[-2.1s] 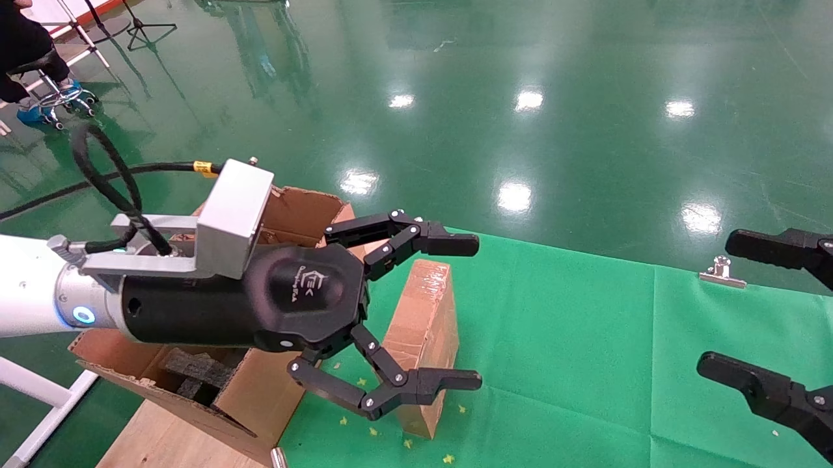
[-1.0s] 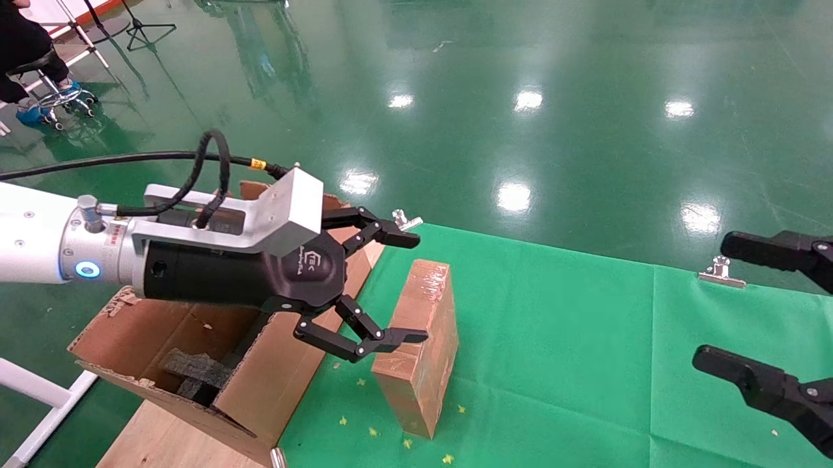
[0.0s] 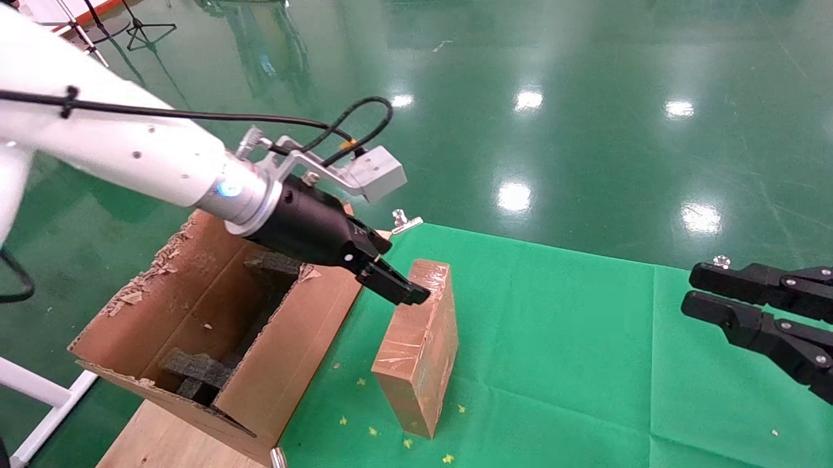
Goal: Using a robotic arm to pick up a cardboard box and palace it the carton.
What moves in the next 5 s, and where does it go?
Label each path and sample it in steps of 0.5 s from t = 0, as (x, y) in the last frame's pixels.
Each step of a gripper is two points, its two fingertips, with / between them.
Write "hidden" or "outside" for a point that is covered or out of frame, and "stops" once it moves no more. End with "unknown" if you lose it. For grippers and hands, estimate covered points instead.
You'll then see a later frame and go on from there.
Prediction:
small taped cardboard box: (419, 347) (419, 347) (419, 347) (419, 346) (419, 344) (362, 259) (290, 155) (226, 202) (179, 276) (193, 301) (201, 310)
robot's left gripper: (433, 309)/(408, 265) (451, 337)/(417, 300) (456, 343)/(423, 305) (456, 342)/(423, 304) (455, 340)/(428, 308) (442, 310)/(430, 292) (328, 166)/(322, 156) (214, 208)/(208, 200) (189, 263)/(183, 257) (197, 296)/(191, 292) (200, 306)/(193, 301)

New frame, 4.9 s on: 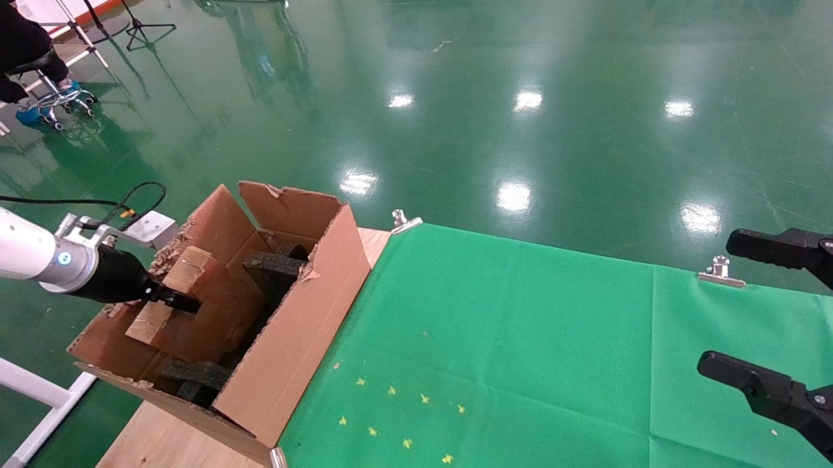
small taped cardboard box: (198, 308) (215, 319) (231, 331) (238, 335) stops
robot's left gripper: (200, 306)/(194, 301) (202, 307)/(188, 297) (223, 269)/(199, 249) (237, 242)/(209, 213) (299, 254)/(276, 220) (374, 276)/(357, 232) (433, 312)/(423, 249) (472, 382)/(472, 278) (477, 433)/(484, 299) (477, 421)/(482, 294) (477, 418)/(482, 293)

